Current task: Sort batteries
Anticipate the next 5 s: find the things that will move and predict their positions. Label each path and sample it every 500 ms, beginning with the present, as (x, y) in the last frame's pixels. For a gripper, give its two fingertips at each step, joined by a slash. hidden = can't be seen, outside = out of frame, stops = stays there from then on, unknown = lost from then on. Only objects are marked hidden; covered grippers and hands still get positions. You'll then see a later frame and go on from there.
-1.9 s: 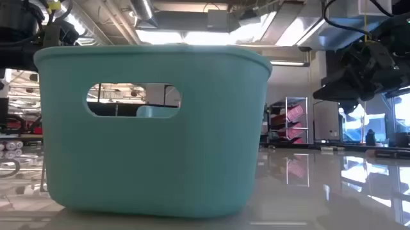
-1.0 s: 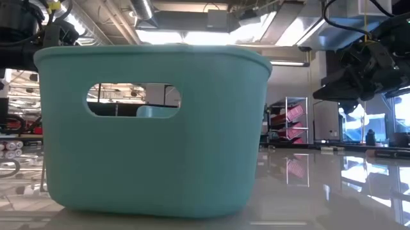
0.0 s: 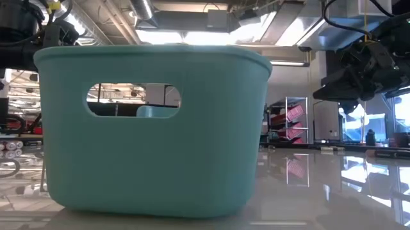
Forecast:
robot's left gripper: (114, 69)/(114, 69) (114, 69)/(114, 69) (114, 69)/(114, 69) (114, 69)/(114, 69) (114, 69)/(114, 69) (115, 69)/(115, 69) (114, 26)/(115, 26) (120, 48)/(120, 48) (92, 98)/(93, 99) (94, 117)/(96, 121) (92, 132)/(93, 136)
robot's right gripper: (314, 99)/(314, 99) (314, 99)/(314, 99) (314, 99)/(314, 99) (314, 99)/(314, 99) (307, 48)/(306, 48) (295, 29)/(295, 30) (253, 11)/(253, 11) (240, 25)/(240, 25) (235, 38)/(235, 38) (231, 50)/(231, 50) (231, 50)/(231, 50)

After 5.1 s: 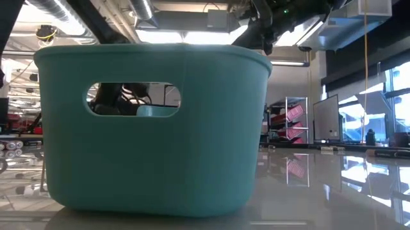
robot's left gripper: (92, 133)/(94, 137) (94, 137)/(97, 139) (95, 143)/(95, 145) (95, 145)/(96, 145) (94, 137)/(94, 137) (118, 107)/(119, 106) (182, 100)/(183, 97) (202, 106)/(204, 101) (198, 110)/(205, 98) (137, 107)/(144, 104) (113, 114)/(120, 113)
robot's right gripper: (231, 50)/(231, 50) (231, 50)/(231, 50) (231, 50)/(231, 50) (231, 49)/(231, 49) (230, 48)/(230, 48) (230, 48)/(230, 48) (235, 56)/(235, 56) (246, 55)/(246, 56) (248, 56)/(248, 56) (246, 55)/(246, 55) (241, 46)/(241, 47)

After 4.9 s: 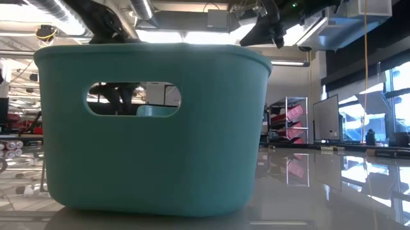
robot's left gripper: (120, 114)/(127, 112) (104, 115)/(110, 115) (89, 114)/(94, 115) (97, 129)/(103, 130) (101, 131)/(108, 134) (102, 136)/(107, 138) (101, 142)/(106, 144) (99, 143)/(104, 145) (101, 143)/(102, 143) (103, 143)/(103, 143) (105, 133)/(106, 133)
robot's right gripper: (241, 45)/(241, 46) (242, 48)/(242, 48) (242, 50)/(242, 50) (241, 52)/(242, 54) stops

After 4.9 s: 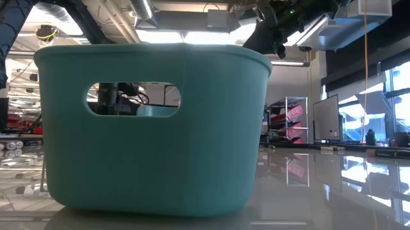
robot's left gripper: (104, 136)/(104, 136) (113, 118)/(113, 118) (101, 78)/(102, 78) (51, 35)/(53, 34) outside outside outside outside (32, 40)/(18, 29) (147, 30)/(150, 18) (166, 29)/(168, 17)
robot's right gripper: (241, 53)/(243, 57) (241, 52)/(243, 56) (245, 58)/(247, 62) (236, 70)/(237, 74) (228, 58)/(229, 64) (226, 52)/(228, 59) (224, 45)/(226, 52) (224, 45)/(226, 52) (227, 16)/(227, 25) (306, 58)/(306, 66) (350, 119)/(356, 120)

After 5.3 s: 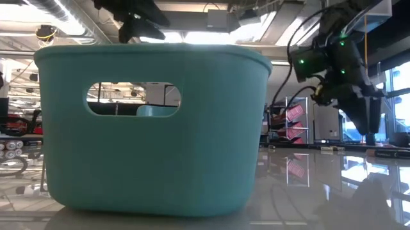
black and copper battery: (381, 153) (381, 153) (379, 153) (367, 150) (322, 130) hidden hidden hidden hidden hidden hidden
robot's left gripper: (165, 39)/(169, 28) (165, 45)/(170, 35) (164, 48)/(168, 38) (160, 39)/(164, 27) (152, 29)/(156, 17) (138, 53)/(145, 45) (108, 85)/(118, 81) (107, 91)/(118, 87) (110, 90)/(117, 85) (122, 86)/(126, 77) (124, 89)/(128, 81)
robot's right gripper: (365, 135)/(375, 133) (371, 150)/(383, 149) (362, 151)/(372, 151) (378, 160)/(382, 160) (300, 121)/(302, 123) (219, 90)/(221, 93) (207, 113)/(210, 116) (207, 113)/(212, 118) (207, 100)/(213, 108) (260, 87)/(264, 90) (325, 114)/(330, 114)

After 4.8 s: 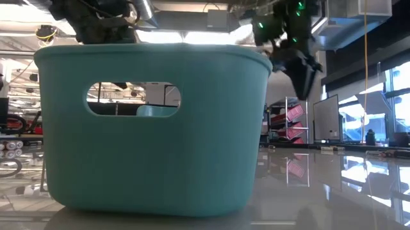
slim dark battery: (376, 153) (376, 153) (376, 153) (376, 154) (348, 150) (270, 81) (211, 24) hidden hidden hidden hidden
robot's left gripper: (125, 88)/(129, 80) (124, 89)/(128, 81) (125, 89)/(129, 80) (125, 88)/(130, 80) (127, 87)/(132, 79) (128, 87)/(131, 79) (133, 84)/(134, 77) (128, 85)/(128, 77) (128, 85)/(128, 77) (129, 85)/(130, 76) (144, 87)/(149, 79)
robot's right gripper: (303, 101)/(307, 102) (351, 132)/(357, 131) (374, 152)/(379, 150) (382, 161)/(385, 160) (344, 150)/(344, 150) (265, 78)/(265, 79) (215, 28)/(215, 30) (192, 44)/(194, 50) (209, 67)/(219, 88) (214, 33)/(220, 49) (235, 63)/(236, 71)

